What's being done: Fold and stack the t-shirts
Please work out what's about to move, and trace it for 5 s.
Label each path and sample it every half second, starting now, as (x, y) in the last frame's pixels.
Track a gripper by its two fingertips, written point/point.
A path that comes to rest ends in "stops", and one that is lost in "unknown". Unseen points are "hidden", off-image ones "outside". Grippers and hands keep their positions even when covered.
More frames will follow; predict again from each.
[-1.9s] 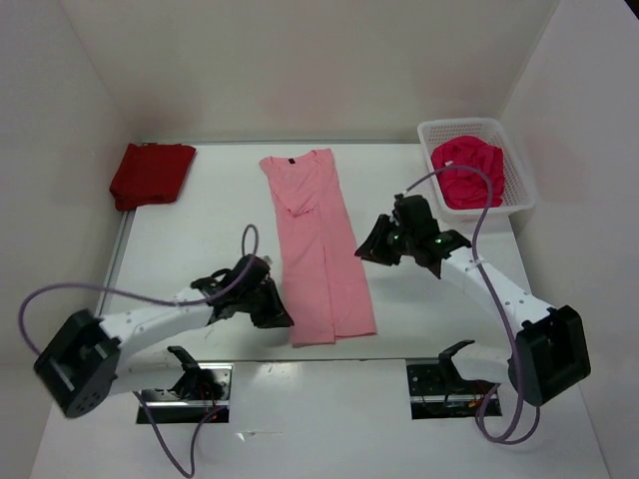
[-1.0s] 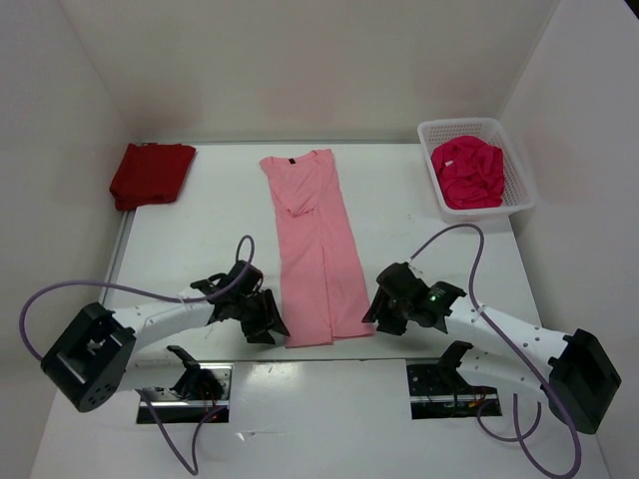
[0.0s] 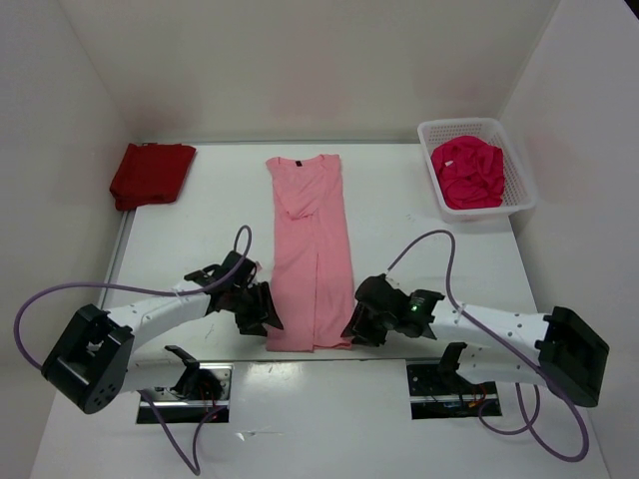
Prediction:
pink t-shirt: (310, 255) (311, 255) (312, 254) (313, 223) (313, 220) (313, 220) (313, 220) (313, 220) (313, 218) (311, 215) (310, 213)
robot's left gripper: (268, 334)/(282, 327) (267, 343)/(276, 339) (272, 341)/(272, 341) (265, 251)/(265, 251) (275, 231)/(286, 224) (279, 234)/(293, 227) (284, 234)/(293, 229) (293, 233)/(293, 233) (287, 220)/(287, 220) (275, 207)/(278, 205) (292, 221)/(299, 217)
robot's right gripper: (343, 335)/(352, 340) (347, 341)/(358, 347) (352, 345)/(352, 345) (358, 241)/(358, 241) (347, 215)/(347, 215) (348, 226)/(348, 226) (348, 229)/(348, 229) (348, 229)/(348, 229) (347, 223)/(347, 223) (337, 197)/(337, 197) (347, 219)/(356, 222)

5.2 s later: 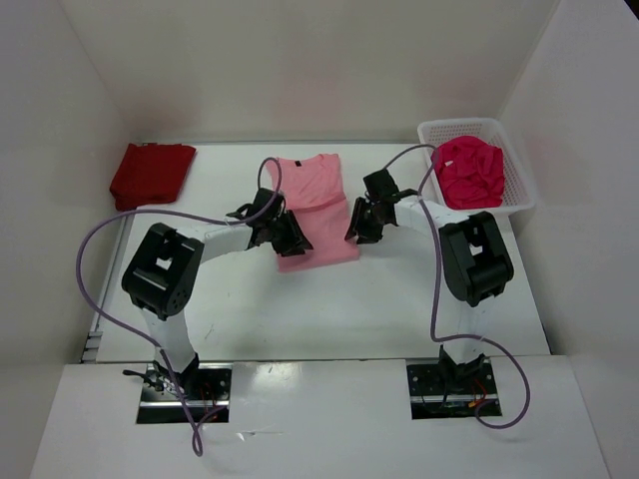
pink t-shirt: (310, 213) (308, 235) (307, 242) (307, 242) (307, 242) (307, 242) (313, 247) (323, 250) (326, 238) stops
robot's left gripper: (305, 251)/(312, 247) (284, 284)/(290, 280) (258, 296)/(282, 282) (262, 296)/(268, 292) (261, 298)/(266, 295) (264, 296)/(264, 296) (261, 295)/(261, 295) (271, 254)/(271, 254) (298, 200)/(298, 200) (284, 192)/(287, 190) (297, 253)/(301, 250)
robot's right gripper: (347, 238)/(356, 241) (342, 280)/(342, 280) (349, 287)/(349, 287) (342, 288)/(342, 288) (340, 284)/(350, 288) (343, 298)/(343, 298) (343, 318)/(343, 318) (357, 268)/(357, 268) (370, 218)/(370, 218) (370, 214)/(371, 215) (346, 267)/(346, 267)

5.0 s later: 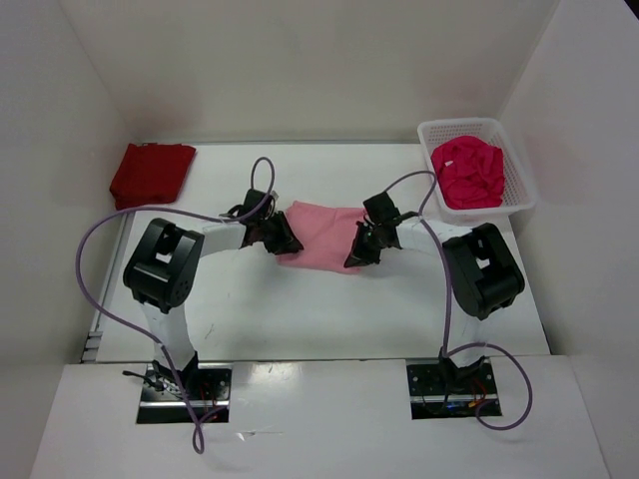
pink t-shirt: (323, 237) (313, 247) (313, 250) (315, 247) (318, 243) (254, 197) (190, 165) (159, 179) stops
robot's left gripper: (298, 251)/(302, 249) (270, 268)/(293, 253) (266, 273)/(285, 260) (278, 264)/(288, 257) (288, 253)/(290, 251) (277, 205)/(277, 205) (155, 170)/(162, 160) (171, 234)/(181, 208) (285, 303)/(302, 287) (277, 278)/(295, 262) (252, 278)/(272, 260)
robot's right gripper: (346, 265)/(346, 265) (349, 264)/(350, 265) (326, 228)/(326, 228) (323, 228)/(323, 228) (327, 203)/(331, 206) (365, 215)/(371, 220) (364, 219)/(370, 223) (356, 217)/(375, 230) (318, 287)/(341, 301) (334, 250)/(340, 256) (438, 155)/(439, 156)

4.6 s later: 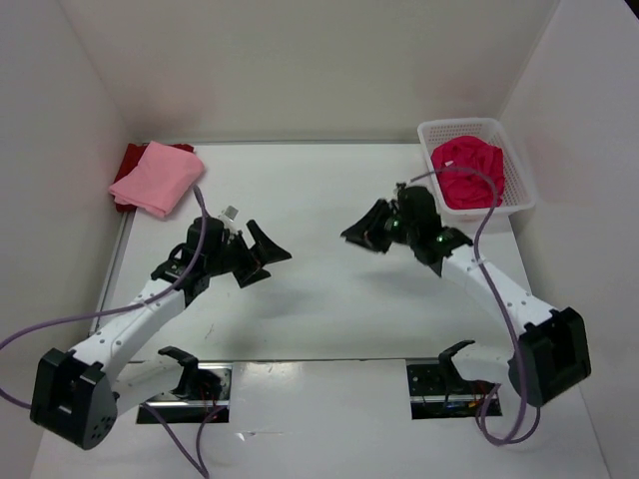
magenta t-shirt: (469, 173) (469, 173) (469, 173) (469, 173) (472, 156) (427, 173) (360, 213) (296, 250) (293, 250) stops
robot's left gripper: (271, 273)/(289, 256) (248, 279)/(269, 260) (258, 275)/(270, 265) (249, 264)/(260, 255) (249, 242)/(259, 233) (226, 224)/(234, 211) (199, 223)/(207, 207) (202, 253)/(216, 237) (208, 285)/(219, 271) (215, 255)/(215, 255) (233, 264)/(257, 248)
robot's right gripper: (344, 233)/(347, 236) (447, 161)/(448, 163) (450, 170)/(460, 179) (455, 170)/(455, 170) (475, 125)/(475, 125) (366, 12)/(366, 12) (371, 163)/(374, 167) (374, 235)/(383, 241) (376, 267)/(389, 276) (370, 244)/(370, 244) (378, 215)/(378, 215)

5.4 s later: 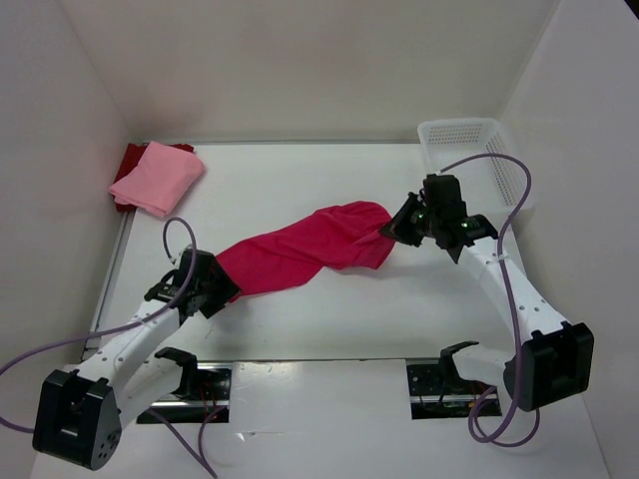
magenta t-shirt: (294, 250) (294, 250) (298, 247) (288, 237) (298, 220) (317, 154) (312, 222) (310, 236) (310, 226) stops
robot's left gripper: (224, 303)/(240, 290) (228, 298)/(235, 290) (229, 259)/(229, 259) (199, 197)/(199, 197) (216, 165)/(216, 165) (177, 113)/(177, 113) (183, 130)/(183, 130) (227, 188)/(227, 188) (199, 197)/(213, 184) (243, 293)/(251, 285) (196, 274)/(201, 263)
robot's right gripper: (380, 231)/(380, 231) (375, 234)/(375, 234) (377, 236)/(377, 236) (393, 179)/(393, 179) (381, 146)/(381, 146) (465, 92)/(465, 92) (427, 49)/(427, 49) (365, 124)/(366, 124) (367, 157)/(374, 160) (350, 270)/(351, 271) (363, 282)/(367, 285)

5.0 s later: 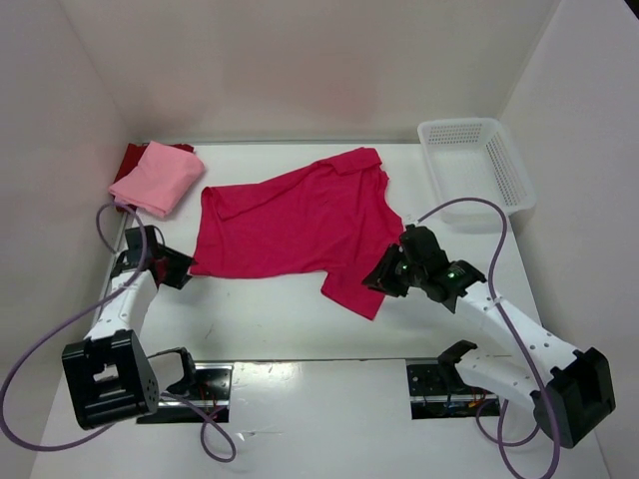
magenta t-shirt: (310, 226) (310, 226) (310, 225) (310, 224) (310, 224) (308, 220) (317, 199) (331, 186) (324, 206) (307, 105) (310, 116)
robot's left gripper: (191, 275)/(196, 263) (181, 276)/(186, 264) (195, 271)/(197, 267) (186, 250)/(186, 250) (192, 250)/(192, 250) (197, 250)/(197, 250) (191, 151)/(191, 151) (152, 97)/(152, 97) (191, 144)/(191, 144) (159, 87)/(159, 87) (183, 187)/(183, 187)
robot's right gripper: (364, 282)/(368, 284) (363, 286)/(367, 289) (362, 288)/(369, 292) (379, 306)/(386, 313) (373, 309)/(382, 318) (370, 306)/(370, 306) (399, 167)/(399, 167) (511, 66)/(511, 66) (410, 88)/(410, 88) (432, 23)/(432, 23) (409, 193)/(409, 193)

